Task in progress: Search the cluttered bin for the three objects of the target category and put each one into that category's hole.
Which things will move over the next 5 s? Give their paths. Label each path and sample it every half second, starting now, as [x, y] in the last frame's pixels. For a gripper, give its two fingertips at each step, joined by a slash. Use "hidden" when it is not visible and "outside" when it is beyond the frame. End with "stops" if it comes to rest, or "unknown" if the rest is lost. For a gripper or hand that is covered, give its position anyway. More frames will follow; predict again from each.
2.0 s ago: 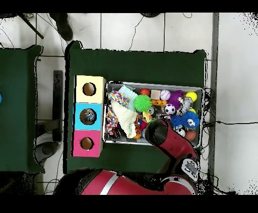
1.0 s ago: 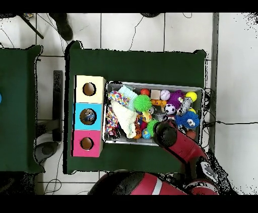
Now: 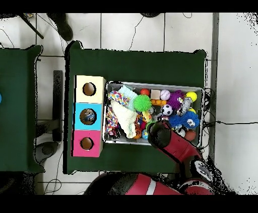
grey plush animal toy: [160, 117] [159, 117] [158, 117] [158, 117] [159, 116] [160, 116] [160, 115] [161, 115] [162, 114] [166, 114] [167, 115]
small soccer ball: [166, 110] [165, 110] [165, 110] [167, 109] [170, 109] [172, 108] [173, 108] [173, 107] [173, 110] hidden hidden
gripper: [167, 119]/[167, 127] [161, 117]/[162, 124] [161, 116]/[162, 123] [163, 114]/[165, 121] [166, 110]/[168, 117] [169, 111]/[170, 115] [169, 112]/[170, 115] [170, 111]/[171, 115] [173, 110]/[174, 114] [178, 109]/[178, 113] [176, 113]/[177, 117]

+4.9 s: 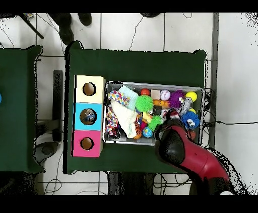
grey plush animal toy: [168, 115] [159, 117] [141, 119] [132, 118] [126, 117] [125, 118] [122, 122] [108, 135] [103, 141] [99, 145] [87, 154]
gripper: [177, 113]/[178, 117] [162, 114]/[164, 118] [142, 113]/[145, 115] [133, 112]/[136, 114] [129, 111]/[132, 113] [128, 111]/[131, 113] [124, 117]/[127, 119] [112, 127]/[114, 130] [104, 136]/[106, 139] [105, 136]/[107, 139] [94, 144]/[97, 147]

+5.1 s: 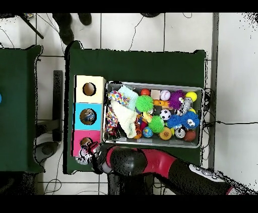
grey plush animal toy: [84, 156] [77, 160] [75, 160] [74, 163] [75, 168] [72, 169] [59, 164] [48, 166] [44, 169] [51, 169] [59, 174]
gripper: [83, 153]/[85, 156] [80, 153]/[82, 156] [77, 154]/[80, 158] [78, 159]/[80, 162] [77, 170]/[79, 172] [69, 157]/[71, 159] [54, 162]/[56, 165] [48, 166]/[50, 168] [54, 166]/[56, 168] [63, 170]/[66, 171] [70, 177]/[73, 177]

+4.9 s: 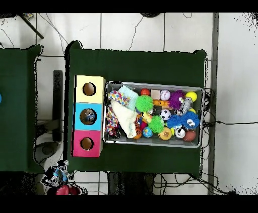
grey plush animal toy: [58, 172] [63, 182] [67, 185] [65, 184] [64, 182] [73, 175] [91, 170] [107, 171] [110, 174] [103, 179] [94, 184]
gripper: [64, 171]/[67, 171] [70, 178]/[74, 178] [71, 181]/[75, 181] [69, 184]/[73, 183] [68, 182]/[72, 180] [73, 177]/[77, 175] [93, 172]/[98, 170] [113, 173]/[118, 172] [114, 177]/[119, 176] [105, 183]/[111, 181] [94, 188]/[100, 186]

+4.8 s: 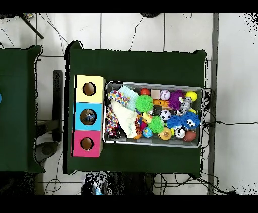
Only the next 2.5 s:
grey plush animal toy: [97, 182] [89, 187] [80, 193] hidden hidden hidden
gripper: [99, 186]/[104, 184] [90, 191]/[96, 189] [84, 199]/[89, 197] outside outside outside

